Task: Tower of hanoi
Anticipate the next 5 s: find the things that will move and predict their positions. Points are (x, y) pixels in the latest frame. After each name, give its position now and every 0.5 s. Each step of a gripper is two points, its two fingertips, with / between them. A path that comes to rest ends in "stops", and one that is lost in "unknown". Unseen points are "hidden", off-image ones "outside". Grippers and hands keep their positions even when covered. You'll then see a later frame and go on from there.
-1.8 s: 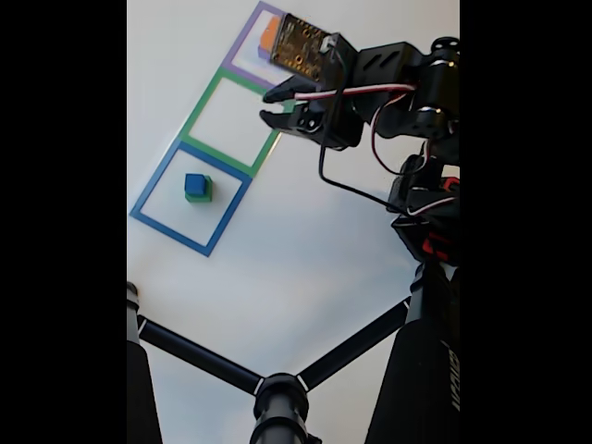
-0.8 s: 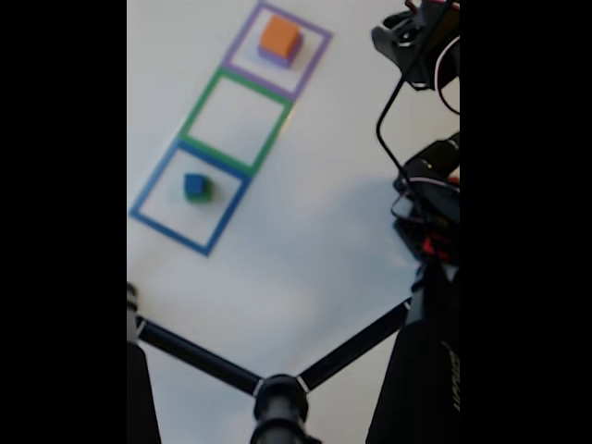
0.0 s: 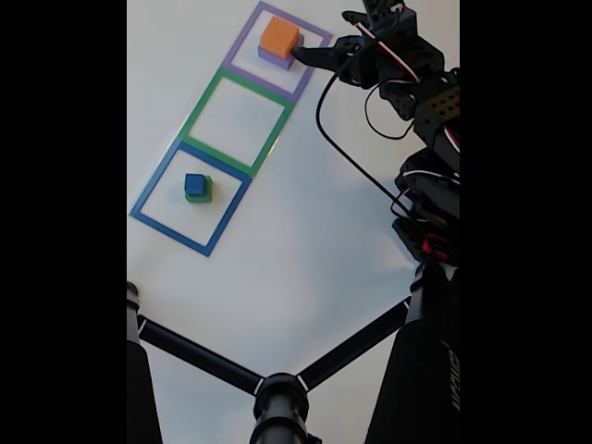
orange block: (279, 38) (279, 38) (279, 38) (279, 37) (279, 36) (276, 36) (276, 34) (276, 31) (280, 35) (297, 65) (303, 92)
black robot gripper: (343, 14)/(292, 52) (327, 12)/(276, 55) (313, 12)/(262, 57) (304, 15)/(258, 57) (296, 19)/(254, 57) (289, 23)/(258, 49) (289, 20)/(260, 46) (290, 15)/(260, 44) (293, 16)/(264, 49) (306, 42)/(283, 84) (309, 65)/(290, 112)

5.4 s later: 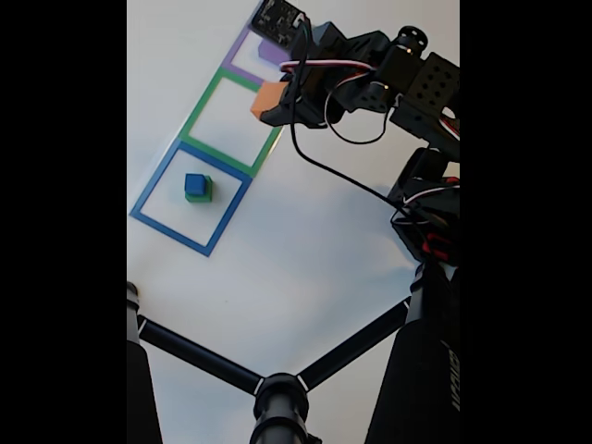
orange block: (271, 102) (258, 111) (248, 109) (245, 115) stops
black robot gripper: (281, 79)/(261, 117) (265, 93)/(247, 125) (255, 91)/(237, 123) (252, 99)/(233, 130) (252, 99)/(231, 139) (254, 85)/(237, 117) (277, 93)/(271, 110) (327, 97)/(324, 112) (318, 115)/(317, 131) (259, 132)/(251, 178) (218, 140)/(210, 198)

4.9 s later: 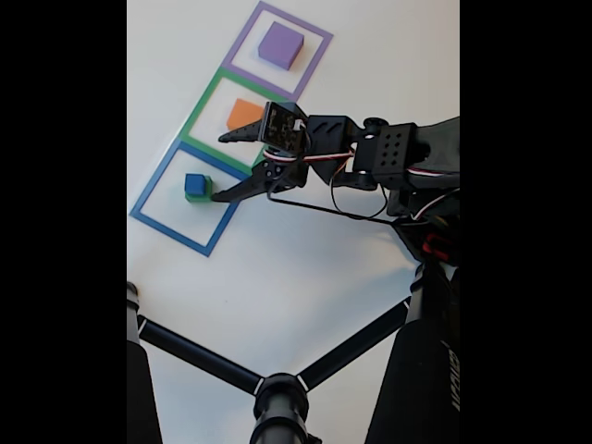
small blue cube: (195, 185) (195, 185) (195, 185) (195, 185) (195, 184) (195, 183) (194, 181) (200, 159) (250, 99) (299, 54) (315, 29)
black robot gripper: (219, 139)/(212, 197) (211, 145)/(204, 203) (197, 152)/(192, 209) (193, 159)/(187, 210) (194, 164)/(189, 203) (195, 168)/(192, 195) (194, 169)/(191, 194) (201, 144)/(196, 171) (255, 85)/(244, 113) (309, 41)/(291, 67) (327, 19)/(306, 40)

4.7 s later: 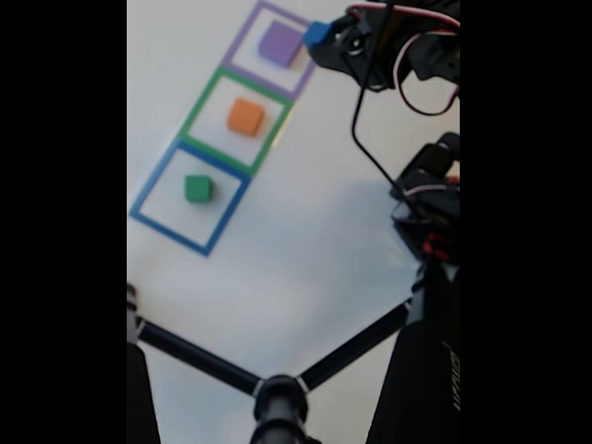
small blue cube: (318, 36) (313, 25) (301, 19) (285, 26) (287, 36) (285, 40) stops
black robot gripper: (330, 24)/(310, 48) (324, 16)/(303, 35) (312, 13)/(291, 28) (295, 19)/(276, 34) (296, 29)/(277, 44) (293, 31)/(269, 50) (291, 38)/(263, 63) (288, 61)/(275, 78) (286, 89)/(283, 102) (270, 123)/(268, 151) (239, 143)/(237, 194)

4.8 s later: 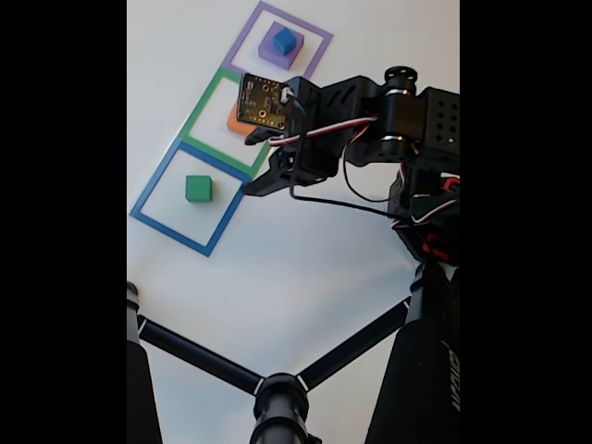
green block: (199, 189) (199, 189) (199, 189) (199, 189) (199, 189) (199, 189) (199, 186) (205, 184) (230, 145) (259, 97) (311, 76)
black robot gripper: (245, 142)/(243, 191) (231, 146)/(228, 200) (217, 151)/(214, 209) (203, 156)/(199, 218) (200, 162)/(196, 218) (197, 167)/(193, 218) (193, 169)/(189, 201) (199, 169)/(195, 199) (227, 129)/(218, 161) (260, 78)/(245, 115) (314, 56)/(294, 94)

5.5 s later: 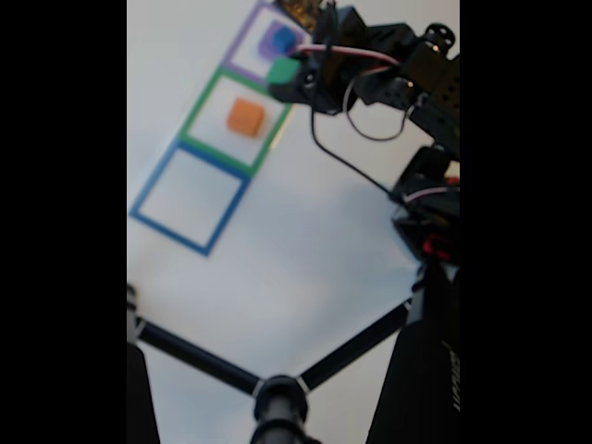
green block: (284, 75) (270, 83) (256, 91) (247, 97) (244, 102) (244, 112) stops
black robot gripper: (290, 56)/(269, 89) (275, 65)/(255, 95) (259, 74)/(241, 102) (248, 81)/(231, 107) (245, 87)/(228, 113) (244, 96)/(228, 122) (243, 96)/(226, 125) (238, 81)/(218, 119) (270, 55)/(259, 73) (344, 45)/(333, 57) (365, 23)/(337, 43)

